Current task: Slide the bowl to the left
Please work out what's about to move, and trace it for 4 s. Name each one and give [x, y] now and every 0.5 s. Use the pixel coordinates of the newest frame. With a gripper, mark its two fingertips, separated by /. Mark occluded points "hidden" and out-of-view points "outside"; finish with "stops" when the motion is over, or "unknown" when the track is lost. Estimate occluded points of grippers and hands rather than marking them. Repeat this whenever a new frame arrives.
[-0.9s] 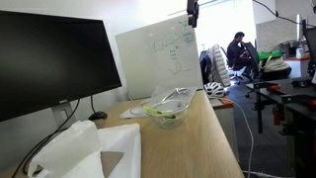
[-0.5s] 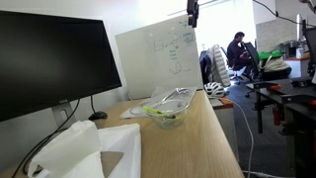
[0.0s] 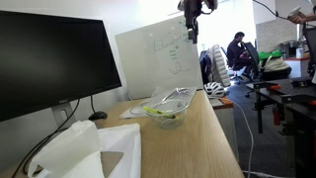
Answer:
clear glass bowl: [167, 114] [167, 114] [167, 114] [168, 114] [170, 115] [172, 116] [173, 125] [174, 137] [171, 145]
yellow highlighter: [161, 113] [161, 113] [161, 113] [161, 113] [163, 115] [165, 117] [164, 125] [162, 138] [158, 147]
gripper: [195, 43]/[191, 39] [192, 73]/[187, 71] [186, 90]/[181, 90] [182, 102]/[179, 103] [178, 105]/[178, 106] [178, 107]/[177, 108] [176, 113]/[176, 113] [178, 123]/[177, 124] [173, 131]/[173, 132]

